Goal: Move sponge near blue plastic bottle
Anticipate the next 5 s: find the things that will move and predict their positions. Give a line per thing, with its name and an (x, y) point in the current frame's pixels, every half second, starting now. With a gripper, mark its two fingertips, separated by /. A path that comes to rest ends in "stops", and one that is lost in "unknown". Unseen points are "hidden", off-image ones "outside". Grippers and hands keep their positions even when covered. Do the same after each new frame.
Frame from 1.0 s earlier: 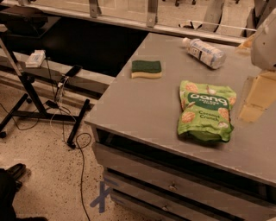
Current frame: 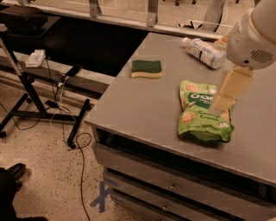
green and yellow sponge: (147, 69) (147, 69) (147, 69) (147, 69) (147, 69) (147, 66) (154, 57) (175, 55) (199, 60) (214, 62) (225, 63)
robot gripper: (214, 113)/(213, 47) (192, 102)/(196, 48) (170, 92)/(179, 49) (152, 85)/(165, 51) (142, 82)/(154, 57) (144, 74)/(152, 56) (153, 65)/(160, 49) (175, 63)/(181, 45) (199, 67)/(204, 49) (214, 69)/(220, 51) (225, 70)/(231, 52)

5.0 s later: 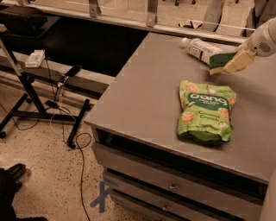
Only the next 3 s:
green and yellow sponge: (225, 63) (223, 68) (221, 69) (220, 71) (220, 74) stops
robot gripper: (225, 70)/(231, 52) (224, 75)/(230, 57) (221, 76)/(227, 58) (219, 77)/(228, 57) (220, 79)/(236, 49) (228, 80)/(248, 42) (241, 74)/(258, 37)

